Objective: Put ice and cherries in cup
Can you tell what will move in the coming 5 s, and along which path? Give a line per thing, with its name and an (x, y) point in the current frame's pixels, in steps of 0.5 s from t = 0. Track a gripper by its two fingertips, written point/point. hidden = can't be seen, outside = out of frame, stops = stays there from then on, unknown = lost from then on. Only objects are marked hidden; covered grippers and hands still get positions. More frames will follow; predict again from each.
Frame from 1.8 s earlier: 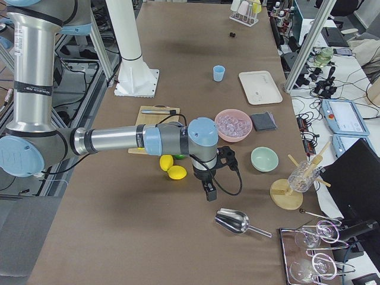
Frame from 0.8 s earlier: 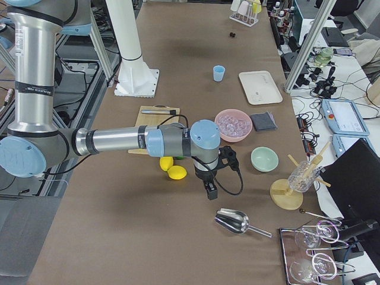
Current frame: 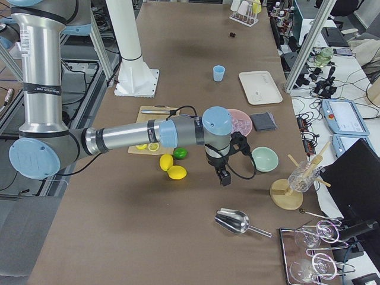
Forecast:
clear ice cube: hidden hidden hidden (232, 133) (232, 133) (232, 133) (232, 133) (232, 133) (232, 133) (231, 125) (230, 114)
robot's right gripper: (214, 164)/(223, 182) (231, 126)/(239, 142) (230, 121)/(238, 134) (229, 123)/(236, 135) (229, 125)/(235, 136) (228, 124)/(234, 134) (227, 127)/(234, 137) (228, 129)/(235, 138) (229, 131)/(234, 138) (230, 132)/(232, 135) (229, 128)/(232, 132)

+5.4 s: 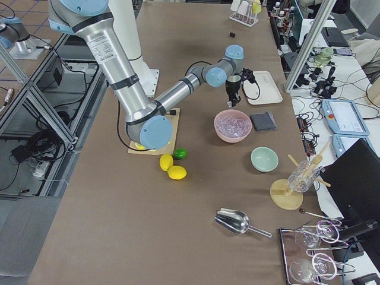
clear ice cube: (230, 104) (222, 75) (220, 71) (219, 69) hidden hidden hidden hidden hidden hidden hidden
robot's right gripper: (231, 103)/(233, 107) (225, 74)/(226, 78) (222, 68)/(222, 71) (220, 66)/(221, 69) (222, 65)/(223, 70) (231, 60)/(234, 71) (231, 90)/(236, 102) (229, 109)/(232, 121) (230, 116)/(234, 129) (230, 119)/(234, 131) (229, 121)/(234, 134)

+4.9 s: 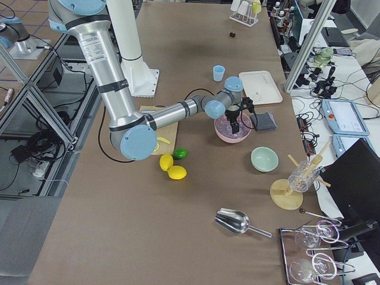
clear ice cube: (231, 129) (231, 129) (230, 129) (231, 128) (232, 124) (230, 104) (226, 81) (223, 59) (221, 61) (218, 63) (217, 66)
robot's right gripper: (229, 121)/(234, 133) (229, 123)/(234, 134) (229, 125)/(233, 133) (230, 125)/(232, 131) (231, 120)/(233, 126) (234, 105)/(236, 111) (231, 74)/(232, 80) (226, 58)/(226, 63) (222, 59)/(223, 63) (220, 61)/(220, 66) (220, 63)/(221, 68)

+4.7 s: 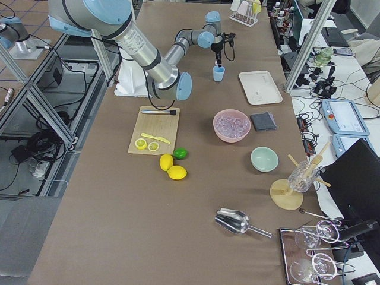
pair of dark cherries: hidden (232, 35) hidden hidden (232, 35) (232, 35) (232, 35) (232, 35) (235, 32) (240, 28) (233, 41)
robot's left gripper: outside outside outside/(235, 2) (238, 14)/(235, 19) (236, 25)/(233, 30) (234, 30)/(231, 36) (233, 32)/(230, 38) (232, 33)/(230, 37) (234, 32)/(234, 33) (239, 27)/(239, 28) (234, 40)/(234, 40)
robot's right gripper: (219, 62)/(220, 67) (220, 63)/(221, 68) (225, 59)/(226, 68) (225, 79)/(229, 90) (222, 110)/(230, 123) (217, 128)/(227, 143) (216, 129)/(226, 144) (215, 132)/(225, 147) (214, 134)/(224, 149) (208, 140)/(218, 155) (208, 142)/(217, 157)

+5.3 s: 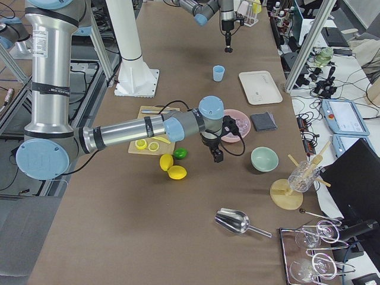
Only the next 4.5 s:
pair of dark cherries: (228, 50) (225, 56) (221, 61) (220, 63) (219, 66) (219, 69) hidden hidden hidden hidden
robot's left gripper: (228, 51)/(227, 52) (223, 59)/(222, 60) (221, 61)/(220, 62) (219, 63)/(219, 64) (218, 65)/(218, 66) (217, 66)/(217, 67) (220, 60)/(219, 65) (237, 31)/(236, 37) (237, 6)/(235, 12) (232, 0)/(230, 5)
robot's right gripper: (207, 145)/(216, 161) (213, 154)/(223, 171) (227, 161)/(237, 179) (233, 157)/(243, 176) (241, 152)/(250, 170) (242, 152)/(250, 170) (241, 152)/(248, 170) (240, 152)/(248, 171) (241, 149)/(249, 167) (242, 149)/(250, 168)

